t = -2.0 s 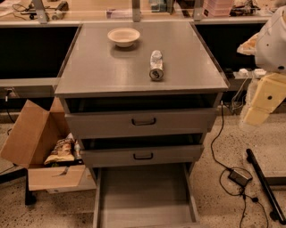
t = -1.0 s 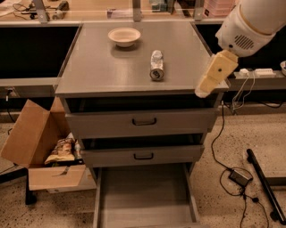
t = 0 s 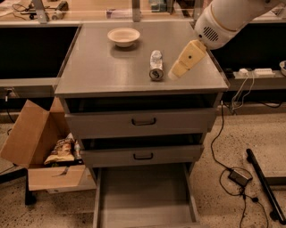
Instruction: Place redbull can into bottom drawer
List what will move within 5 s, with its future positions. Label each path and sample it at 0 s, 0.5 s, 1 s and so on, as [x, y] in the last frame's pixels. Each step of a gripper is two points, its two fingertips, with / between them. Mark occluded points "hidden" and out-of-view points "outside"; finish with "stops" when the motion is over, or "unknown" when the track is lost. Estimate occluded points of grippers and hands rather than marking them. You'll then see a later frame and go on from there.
silver Red Bull can: [156, 65] [156, 65] [156, 65] [156, 65] [156, 65] [156, 65] [157, 65] [160, 64] [165, 62] [169, 64] [169, 67]
robot gripper with yellow fingers: [172, 77]/[199, 31] [169, 74]/[201, 38] [164, 69]/[198, 40] [156, 63]/[194, 41] [150, 61]/[190, 45] [144, 63]/[188, 50] [144, 67]/[180, 58] [152, 66]/[170, 60] [159, 67]/[170, 60] [162, 68]/[173, 61] [163, 72]/[173, 63]

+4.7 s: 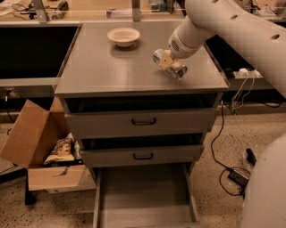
silver Red Bull can: [170, 64] [169, 68] [170, 88] [173, 114] [174, 133] [174, 150] [174, 162] [175, 169] [172, 178] [170, 190] [168, 198]
robot gripper with yellow fingers: [164, 69]/[174, 61] [163, 74]/[173, 65] [166, 95]/[174, 84] [172, 123]/[176, 110] [173, 141]/[177, 129] [173, 157]/[177, 145] [174, 169]/[177, 158] [174, 177]/[178, 166] [171, 185]/[176, 175] [169, 196]/[174, 187] [167, 203]/[172, 194]

